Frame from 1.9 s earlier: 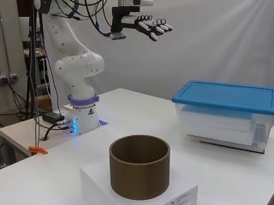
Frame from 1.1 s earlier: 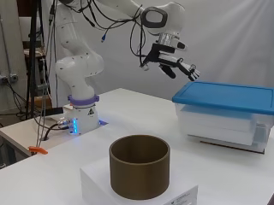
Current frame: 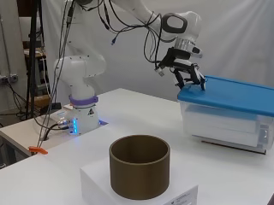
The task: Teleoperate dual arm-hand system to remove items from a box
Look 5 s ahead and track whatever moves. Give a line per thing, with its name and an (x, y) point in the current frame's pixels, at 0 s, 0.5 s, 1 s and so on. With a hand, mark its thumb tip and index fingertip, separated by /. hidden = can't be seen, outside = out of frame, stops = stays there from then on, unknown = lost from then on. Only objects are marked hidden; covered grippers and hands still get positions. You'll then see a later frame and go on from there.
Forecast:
blue plastic lid: (235, 95) (252, 96) (261, 97) (261, 97) (261, 97) (259, 96) (254, 94) (253, 94) (268, 97) (271, 97) (272, 98)
five-fingered robot hand: (182, 89)/(205, 82) (206, 62)/(225, 49) (206, 60)/(218, 54) (194, 78)/(201, 85) (200, 87)/(210, 93) (202, 88)/(212, 94) (186, 71)/(197, 79) (188, 76)/(198, 86) (197, 90)/(215, 100) (197, 92)/(217, 103) (196, 92)/(216, 104)

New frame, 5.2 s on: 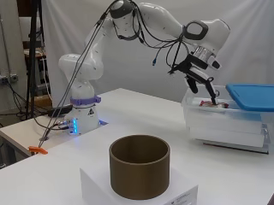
red and white snack packet: (214, 105) (214, 105) (214, 105) (214, 105) (207, 103) (210, 56) (172, 73) (166, 87) (159, 101) (153, 115) (150, 150)
five-fingered robot hand: (196, 92)/(216, 104) (201, 102)/(217, 104) (194, 97)/(213, 105) (200, 92)/(226, 97) (196, 104)/(215, 107) (195, 54)/(214, 57) (160, 68)/(177, 69) (155, 82)/(173, 83) (151, 95)/(168, 96) (146, 109)/(164, 110) (143, 112)/(165, 124)

